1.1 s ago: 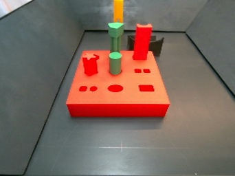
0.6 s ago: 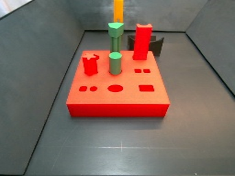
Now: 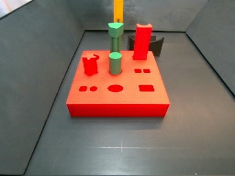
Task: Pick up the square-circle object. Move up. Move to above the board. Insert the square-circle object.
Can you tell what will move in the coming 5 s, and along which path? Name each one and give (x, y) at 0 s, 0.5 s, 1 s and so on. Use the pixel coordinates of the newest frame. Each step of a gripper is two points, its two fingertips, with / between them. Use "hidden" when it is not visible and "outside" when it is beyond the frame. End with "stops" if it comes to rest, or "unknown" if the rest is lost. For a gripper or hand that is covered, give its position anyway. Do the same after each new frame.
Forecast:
yellow two-pronged square-circle peg: (118, 15) (118, 15) (118, 15) (118, 15) (118, 15) (119, 15) (120, 14) (120, 10) (123, 4) (122, 5) (121, 6)
gripper: outside outside (130, 2)/(111, 1) (129, 8)/(110, 7) (123, 8)/(115, 8) (124, 6)/(115, 6) (126, 6)/(117, 6) outside outside outside outside

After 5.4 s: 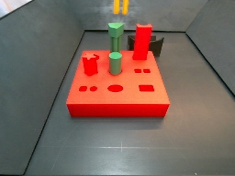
yellow two-pronged square-circle peg: (121, 7) (118, 11) (114, 15) (94, 22) (83, 37) (84, 47) (86, 51) (86, 53) (86, 60) (86, 68) (86, 69)
gripper: outside outside outside outside (95, 24)/(74, 23) (96, 39)/(76, 38) (98, 40)/(78, 39) (97, 43)/(78, 41) (98, 51)/(79, 49) (97, 58)/(79, 57) (97, 60)/(79, 59)

